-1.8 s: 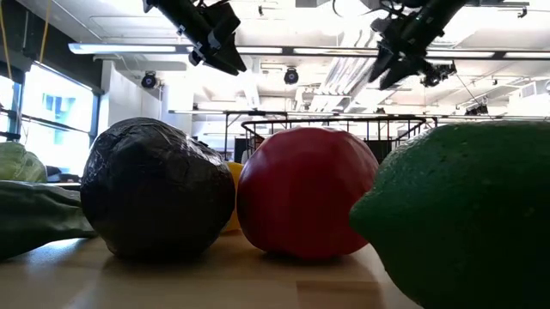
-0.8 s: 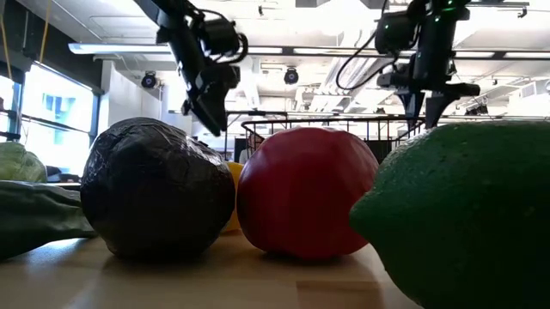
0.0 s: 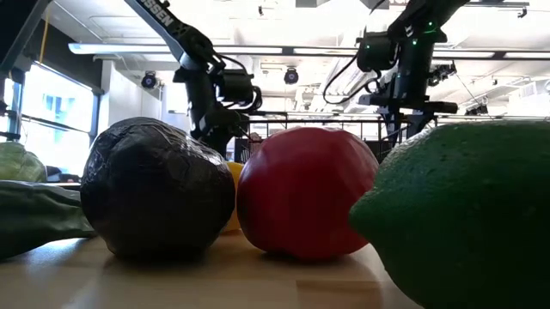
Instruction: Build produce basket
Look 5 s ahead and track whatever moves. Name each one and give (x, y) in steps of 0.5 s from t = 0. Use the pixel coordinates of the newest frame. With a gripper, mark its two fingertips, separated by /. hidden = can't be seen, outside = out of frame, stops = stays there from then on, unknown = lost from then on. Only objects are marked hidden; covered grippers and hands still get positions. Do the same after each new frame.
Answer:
black wire basket: (333, 161) (327, 160) (307, 155) (301, 156) (283, 160) (277, 162) (277, 163) (284, 162) (288, 162) (292, 162) (293, 162)
robot's left gripper: (216, 181)/(222, 178) (221, 181)/(227, 177) (217, 156)/(223, 154) (211, 156)/(218, 154) (185, 166)/(189, 165) (174, 164)/(178, 163) (182, 164)/(185, 165) (185, 162)/(189, 165) (172, 149)/(175, 150) (172, 123)/(176, 123) (157, 122)/(163, 119)
robot's right gripper: (391, 147)/(406, 148) (376, 142)/(390, 144) (372, 142)/(386, 145) (370, 140)/(385, 144) (364, 138)/(380, 142) (360, 135)/(374, 140) (328, 115)/(339, 123) (325, 137)/(338, 144) (328, 139)/(341, 146) (315, 114)/(327, 123) (326, 81)/(336, 90)

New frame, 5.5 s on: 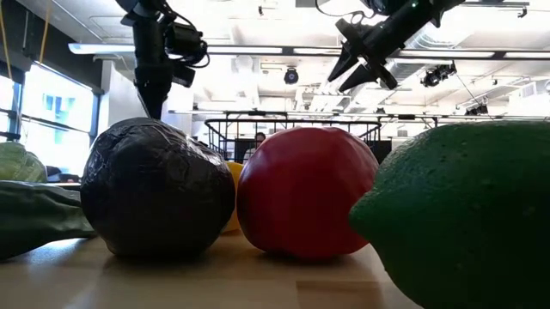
bunch of dark grapes: hidden hidden hidden hidden hidden hidden hidden hidden hidden (260, 98) (242, 135)
robot's left gripper: (154, 127)/(156, 126) (153, 141)/(149, 140) (153, 154)/(149, 154) (150, 165)/(148, 167) (149, 174)/(149, 177) (149, 174)/(149, 174) (152, 156)/(152, 156) (165, 114)/(165, 114) (225, 64)/(225, 64) (250, 81)/(252, 79) (259, 91)/(265, 84)
robot's right gripper: (330, 81)/(339, 89) (331, 81)/(339, 90) (330, 81)/(339, 90) (330, 81)/(339, 90) (330, 81)/(339, 90) (330, 81)/(339, 90) (330, 81)/(339, 90) (330, 81)/(339, 90) (328, 79)/(337, 89) (330, 77)/(340, 89) (369, 85)/(385, 98)

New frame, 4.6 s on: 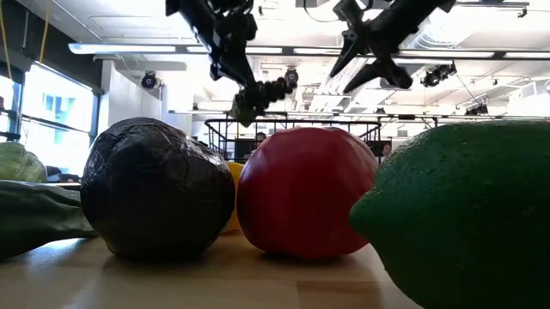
bunch of dark grapes: (260, 98) (237, 144) stops
robot's left gripper: (252, 87)/(254, 84) (261, 90)/(269, 81) (268, 78)/(275, 67) (273, 61)/(278, 47) (271, 52)/(275, 36) (269, 55)/(272, 41) (270, 54)/(272, 41) (270, 54)/(272, 41) (277, 48)/(279, 35) (277, 48)/(279, 36) (276, 50)/(277, 41)
robot's right gripper: (334, 77)/(345, 91) (383, 89)/(400, 101) (447, 103)/(467, 108) (479, 100)/(501, 106) (493, 114)/(527, 115) (486, 133)/(525, 138) (476, 158)/(523, 170) (500, 170)/outside (501, 194)/outside (530, 216)/outside (486, 172)/(504, 174)

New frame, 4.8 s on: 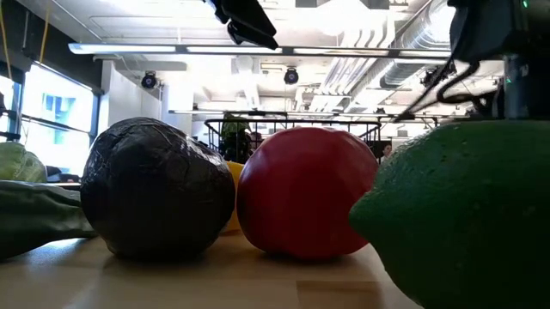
red chili pepper: hidden (407, 87) (366, 76) (324, 75) (315, 82) hidden hidden hidden hidden hidden hidden
robot's left gripper: (278, 47)/(278, 37) (268, 60)/(269, 53) (254, 72)/(254, 66) (235, 83)/(241, 73) (197, 96)/(214, 85) (153, 105)/(177, 94) (154, 103)/(182, 87) (142, 145)/(170, 138) (138, 174)/(167, 174) (148, 184)/(170, 184) (155, 176)/(172, 175)
robot's right gripper: (522, 200)/(543, 200) (429, 121)/(442, 123) (358, 81)/(367, 84) (319, 80)/(324, 83) (323, 94)/(328, 99) (323, 93)/(328, 100) (324, 94)/(328, 100) (323, 94)/(329, 101) stops

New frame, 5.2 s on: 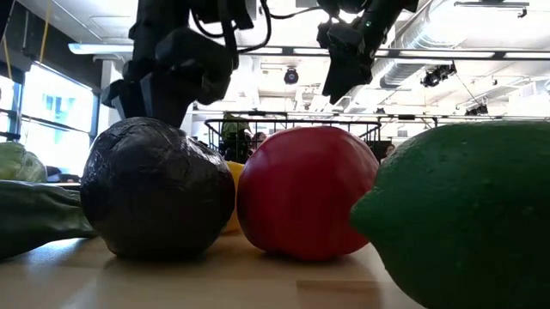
green lime: (483, 223) (483, 223) (483, 223) (483, 223) (483, 223) (483, 223) (483, 223) (483, 223) (483, 223) (483, 223) (492, 215)
robot's left gripper: (165, 160)/(184, 156) (212, 100)/(230, 90) (257, 80)/(269, 70) (258, 83)/(270, 74) (259, 80)/(272, 72) (242, 73)/(254, 62) (231, 54)/(244, 36) (217, 55)/(229, 35) (213, 58)/(225, 38) (201, 63)/(212, 45) (201, 63)/(212, 46)
robot's right gripper: (326, 96)/(332, 103) (327, 100)/(337, 104) (326, 95)/(338, 104) (332, 83)/(347, 99) (353, 49)/(368, 76) outside/(376, 26) outside/(396, 4) outside/(403, 14) outside/(436, 104) outside/(440, 179) outside/(485, 255)

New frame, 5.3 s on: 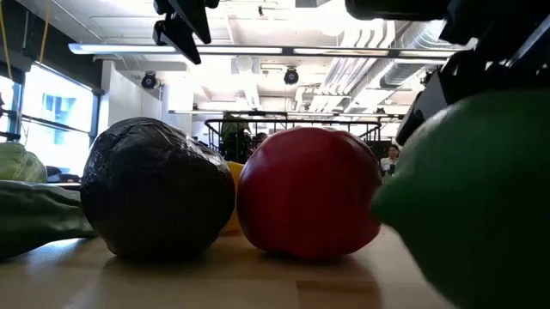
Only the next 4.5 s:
green lime: (505, 203) (446, 36) (331, 51) (310, 76) hidden hidden hidden hidden hidden hidden
robot's left gripper: (201, 63)/(212, 46) (201, 63)/(212, 46) (203, 63)/(211, 46) (209, 55)/(215, 35) (208, 44)/(209, 19) (177, 46)/(169, 21) (137, 52)/(101, 29) (102, 91)/(37, 72) (83, 126)/(0, 110) (74, 177)/outside
robot's right gripper: outside/(539, 241) (493, 23)/(441, 87) (320, 47)/(322, 67) (307, 73)/(314, 81) (313, 91)/(325, 99) (312, 91)/(326, 100) (312, 90)/(325, 100) (312, 90)/(325, 100) (312, 90)/(324, 99) (308, 87)/(321, 97)

